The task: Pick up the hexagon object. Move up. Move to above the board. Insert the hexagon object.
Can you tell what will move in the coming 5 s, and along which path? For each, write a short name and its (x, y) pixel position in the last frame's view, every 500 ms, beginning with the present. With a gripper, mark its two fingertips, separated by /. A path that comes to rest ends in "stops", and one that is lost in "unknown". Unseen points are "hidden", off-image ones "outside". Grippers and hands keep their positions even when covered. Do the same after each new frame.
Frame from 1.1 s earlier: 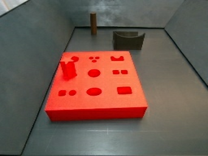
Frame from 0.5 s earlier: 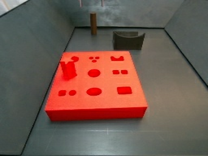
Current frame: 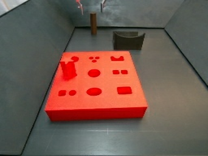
brown hexagonal peg: (94, 23) (94, 23) (95, 23) (95, 23) (96, 20) (96, 10) (97, 0) hidden hidden hidden hidden
gripper: (102, 13)/(85, 15) (102, 18)/(87, 20) (98, 19)/(91, 19) (99, 18)/(92, 19) (100, 16)/(92, 17) (100, 6)/(92, 7) outside outside outside outside outside

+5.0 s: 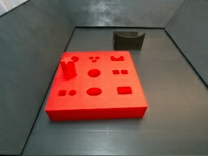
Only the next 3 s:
brown hexagonal peg: hidden hidden hidden hidden (72, 11) (72, 28) (72, 41)
gripper: outside outside outside outside (82, 4)/(66, 3) (80, 22)/(67, 22) (80, 35)/(67, 35)

